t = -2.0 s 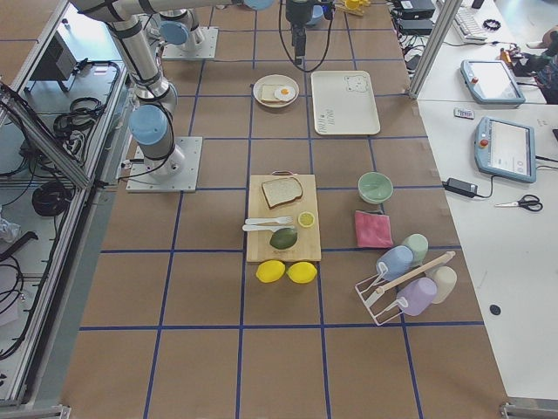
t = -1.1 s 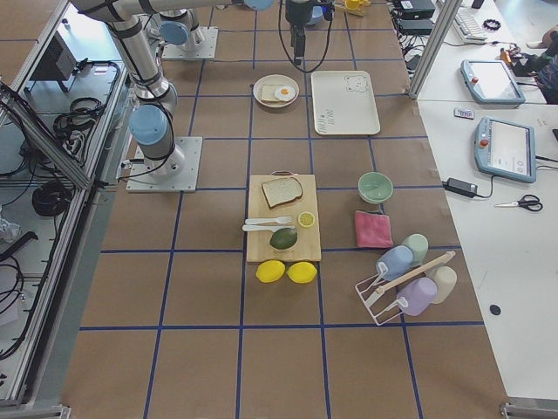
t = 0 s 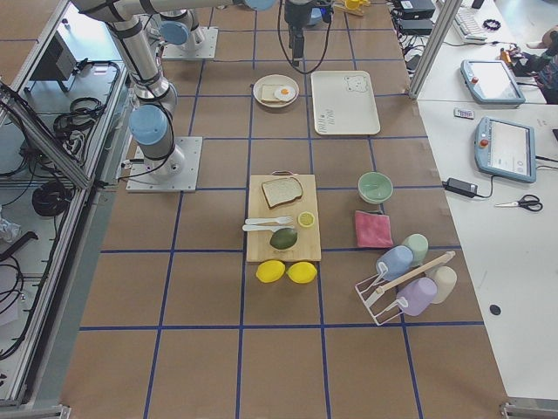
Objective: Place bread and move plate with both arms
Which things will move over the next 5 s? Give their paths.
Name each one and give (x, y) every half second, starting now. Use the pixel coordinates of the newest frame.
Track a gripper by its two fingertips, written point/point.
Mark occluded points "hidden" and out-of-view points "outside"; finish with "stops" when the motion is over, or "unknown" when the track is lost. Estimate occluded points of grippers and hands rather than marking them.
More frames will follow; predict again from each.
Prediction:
robot's right gripper: (292, 49)/(295, 66) (292, 50)/(295, 66) (294, 56)/(296, 72) (295, 86)/(293, 103) (294, 130)/(289, 149) (295, 154)/(290, 172) (297, 165)/(292, 183) (296, 170)/(292, 184) (297, 173)/(292, 188) (297, 175)/(293, 189) (296, 179)/(293, 188)

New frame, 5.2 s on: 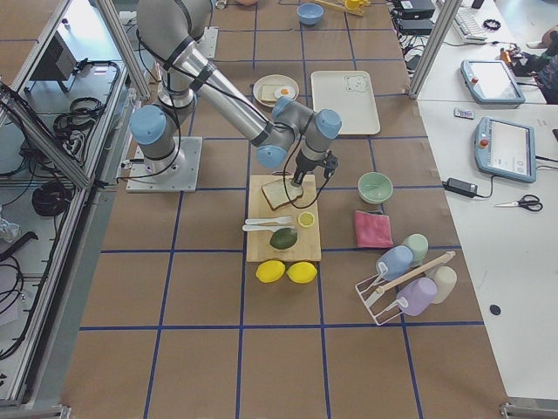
bread slice with dark crust: (282, 192) (283, 188) (283, 184) (287, 163) (290, 132) (290, 97) (286, 90) (281, 86) (276, 82) (277, 85) (278, 88)
robot's right gripper: (294, 182)/(293, 185) (294, 181)/(294, 183) (295, 171)/(295, 172) (298, 149)/(298, 150) (305, 116)/(304, 117) (303, 82)/(302, 82) (297, 63)/(297, 63) (292, 65)/(291, 65) (287, 71)/(287, 72) (288, 76)/(287, 76) (299, 70)/(289, 77)

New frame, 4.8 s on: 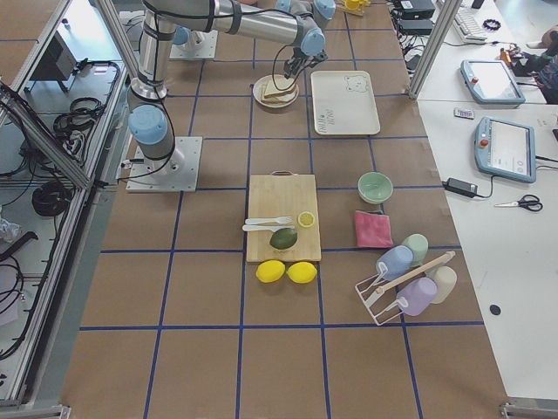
robot's left gripper: outside outside outside outside (294, 1)/(294, 11) (287, 39)/(288, 49) (281, 57)/(284, 67) (277, 66)/(280, 77) (275, 71)/(278, 80) (275, 75)/(277, 81) (274, 81)/(275, 82)
robot's right gripper: (293, 74)/(286, 78) (307, 65)/(295, 76) (317, 61)/(310, 78) (304, 62)/(303, 80) (292, 57)/(292, 74) stops

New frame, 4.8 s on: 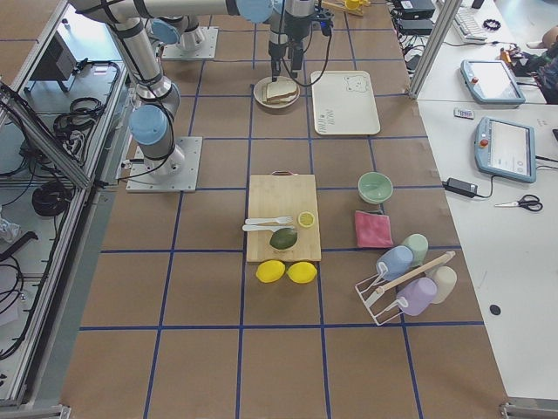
bread slice with dark crust: (281, 89) (284, 90) (287, 90) (289, 89) (296, 84) (309, 80) (327, 80) (344, 80) (350, 84) (350, 88) (350, 90)
round cream plate: (276, 93) (279, 93) (282, 93) (284, 92) (290, 87) (303, 83) (321, 82) (339, 81) (346, 86) (346, 90) (345, 91)
bread slice with fried egg: (278, 93) (281, 94) (283, 95) (286, 94) (292, 89) (304, 85) (322, 85) (340, 84) (346, 88) (346, 92) (345, 93)
robot's left gripper: (274, 80)/(275, 82) (276, 80)/(277, 81) (281, 78)/(281, 78) (284, 75)/(284, 75) (287, 72)/(287, 73) (302, 59)/(302, 59) (324, 59)/(325, 59) (338, 65)/(338, 65) (340, 71)/(340, 72) (339, 75)/(340, 75) (339, 76)/(339, 77)

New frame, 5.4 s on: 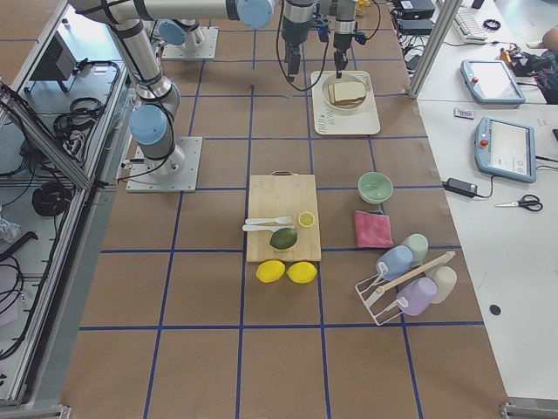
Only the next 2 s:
robot's left gripper: (339, 78)/(339, 78) (337, 77)/(340, 79) (338, 60)/(344, 66) (323, 13)/(325, 24) outside

